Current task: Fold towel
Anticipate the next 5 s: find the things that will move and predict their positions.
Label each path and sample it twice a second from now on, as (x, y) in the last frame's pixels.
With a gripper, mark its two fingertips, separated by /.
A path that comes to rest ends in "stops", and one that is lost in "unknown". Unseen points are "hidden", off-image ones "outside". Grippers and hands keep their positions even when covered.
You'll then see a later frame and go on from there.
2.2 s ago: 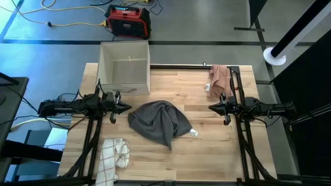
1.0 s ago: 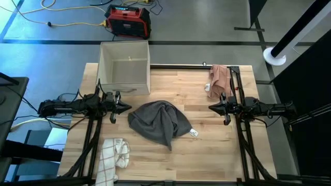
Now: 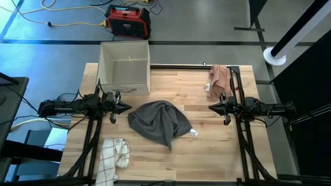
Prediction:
left gripper: (132, 107)/(132, 106) (131, 104)/(131, 103) (128, 99)/(128, 98) (117, 81)/(117, 80) (105, 62)/(105, 61) (123, 89)/(125, 85) (141, 115)/(144, 109) (159, 142)/(164, 133) (164, 148)/(171, 141) (167, 147)/(171, 144) (175, 138)/(176, 136)
right gripper: (208, 107)/(208, 106) (210, 106)/(210, 105) (212, 103)/(212, 102) (217, 82)/(217, 81) (222, 61)/(222, 59) (219, 72)/(219, 70) (216, 82)/(216, 81) (213, 93)/(213, 91) (214, 94)/(214, 92) stops

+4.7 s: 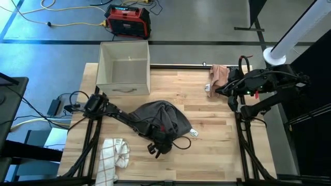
dark gray towel: (160, 122) (164, 118) (202, 120) (195, 125) (188, 124) (187, 124) (186, 132) (187, 133) (186, 138) (184, 142) (181, 144)
left gripper: (168, 146)/(170, 145) (179, 132)/(180, 130) (169, 79)/(169, 77) (162, 103)/(162, 101) (145, 131)/(146, 129) (141, 136)/(143, 135) (143, 131)/(144, 129) (144, 133)/(145, 131) stops
right gripper: (215, 91)/(215, 90) (216, 93)/(216, 91) (222, 99)/(222, 97) (210, 114)/(207, 106) (197, 118)/(195, 106) (205, 118)/(204, 110) (210, 145)/(208, 140) (192, 127)/(190, 123) (185, 131)/(184, 128) (192, 129)/(191, 124) (198, 112)/(197, 104)

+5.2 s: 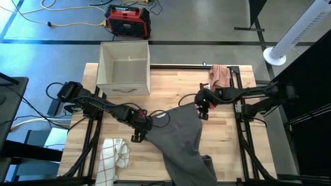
dark gray towel: (181, 144) (181, 144) (180, 144) (179, 143) (179, 143) (179, 143) (178, 142) (176, 129) (170, 99) (167, 106) (170, 114)
left gripper: (145, 135)/(146, 133) (145, 135)/(147, 133) (142, 135)/(147, 128) (137, 133)/(143, 125) (135, 130)/(142, 122) (136, 128)/(140, 123) (138, 125)/(139, 123) (132, 95)/(132, 93) (111, 63)/(111, 61) (100, 87)/(101, 85) (107, 78)/(108, 77)
right gripper: (195, 112)/(195, 103) (192, 110)/(191, 103) (191, 108)/(191, 105) (192, 109)/(192, 107) (192, 110)/(192, 107) (192, 108)/(192, 106) (192, 106)/(191, 104) (203, 86)/(203, 84) (230, 58)/(231, 56) (234, 103)/(233, 101) (231, 91)/(231, 89)

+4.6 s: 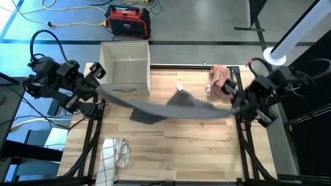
dark gray towel: (167, 107) (171, 115) (176, 118) (181, 118) (181, 125) (180, 132) stops
left gripper: (98, 91)/(99, 90) (110, 75)/(110, 73) (125, 74)/(125, 72) (143, 82)/(143, 81) (143, 110)/(144, 108) (143, 137)/(144, 136) (138, 153)/(141, 148) (147, 131)/(148, 123) (149, 119)/(150, 113) (148, 111)/(149, 108) (148, 109)/(149, 107)
right gripper: (234, 112)/(233, 110) (230, 86)/(230, 84) (226, 80)/(226, 78) (223, 86)/(223, 84) (219, 114)/(219, 112) (215, 143)/(214, 141) (218, 154)/(216, 147) (213, 134)/(213, 124) (213, 123)/(213, 113) (215, 117)/(214, 106) (214, 112)/(214, 105)

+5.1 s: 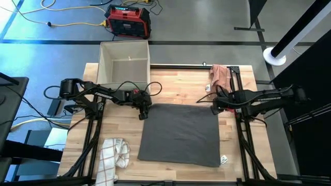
dark gray towel: (180, 135) (181, 135) (178, 135) (175, 136) (175, 144) (175, 148) (175, 151) (175, 151) (177, 139) (178, 132) (178, 132)
left gripper: (148, 108)/(149, 107) (148, 110)/(149, 108) (145, 110)/(146, 108) (140, 117)/(141, 116) (137, 137)/(138, 136) (135, 150)/(136, 149) (132, 157)/(135, 154) (135, 148)/(137, 144) (139, 134)/(141, 132) (137, 130)/(140, 122) (136, 135)/(139, 126)
right gripper: (214, 111)/(214, 105) (213, 110)/(212, 108) (210, 110)/(210, 108) (208, 121)/(207, 119) (210, 140)/(209, 138) (211, 150)/(210, 148) (211, 155)/(209, 151) (206, 147)/(205, 142) (204, 132)/(203, 129) (205, 125)/(204, 122) (203, 127)/(202, 124)

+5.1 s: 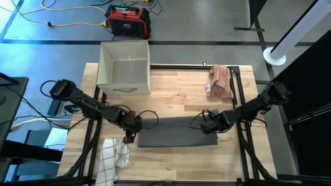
dark gray towel: (178, 132) (185, 129) (180, 128) (179, 127) (178, 126) (177, 126) (177, 126) (177, 128) (185, 136) (208, 154) (219, 161)
left gripper: (136, 136)/(140, 128) (141, 133)/(144, 125) (154, 129)/(156, 120) (155, 126)/(157, 119) (157, 123)/(159, 117) (158, 122)/(160, 117) (157, 123)/(160, 120) (148, 125)/(150, 122) (138, 128)/(140, 126) stops
right gripper: (203, 127)/(202, 125) (206, 123)/(205, 120) (190, 118)/(189, 115) (191, 122)/(190, 117) (192, 126)/(191, 119) (192, 130)/(191, 122) (187, 131)/(188, 125) (182, 127)/(181, 123) (186, 135)/(186, 132) (207, 152)/(207, 149) (216, 159)/(215, 156)

